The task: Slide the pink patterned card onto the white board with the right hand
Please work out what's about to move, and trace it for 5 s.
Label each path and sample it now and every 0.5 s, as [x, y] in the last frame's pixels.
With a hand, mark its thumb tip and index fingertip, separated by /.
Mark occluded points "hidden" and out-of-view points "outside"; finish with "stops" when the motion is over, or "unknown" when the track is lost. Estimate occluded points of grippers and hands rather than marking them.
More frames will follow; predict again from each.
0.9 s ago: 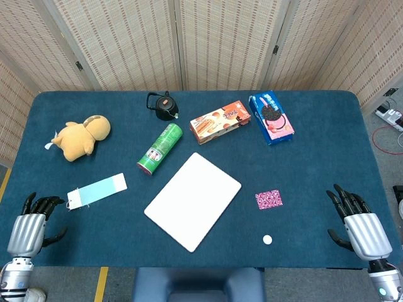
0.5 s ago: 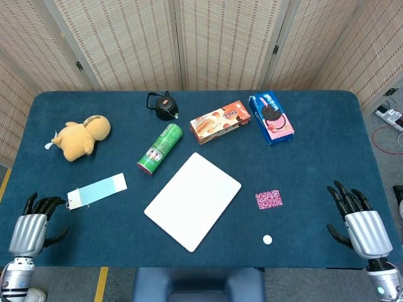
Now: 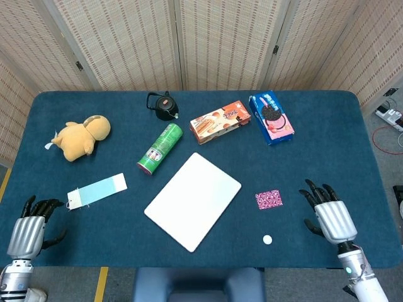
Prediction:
pink patterned card: [269, 199] [269, 199] [269, 199] [269, 199] [265, 200] [245, 197] [210, 191] stops
left robot hand: [66, 230]/[64, 203] [64, 231]/[62, 205] [62, 232]/[60, 207] [61, 233]/[58, 208] [60, 234]/[56, 208] [58, 234]/[55, 208] [55, 236]/[52, 209] [57, 235]/[53, 209] [61, 233]/[58, 207] [59, 235]/[56, 209] [58, 235]/[54, 209]
right robot hand: [305, 220]/[300, 191] [289, 215]/[284, 188] [278, 211]/[271, 187] [274, 209]/[267, 187] [270, 209]/[262, 188] [252, 205]/[242, 184] [218, 199]/[207, 177] [232, 202]/[217, 178] [266, 233]/[253, 213] [273, 244]/[263, 229] [271, 245]/[261, 232]

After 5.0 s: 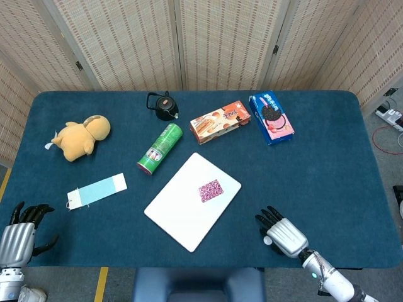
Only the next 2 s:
small white disc: [268, 240] [269, 239] [245, 215] [225, 196] [215, 190]
right robot hand: [271, 245]/[261, 232] [272, 244]/[262, 230] [248, 219]/[240, 205] [227, 201]/[219, 186] [218, 196]/[209, 180]

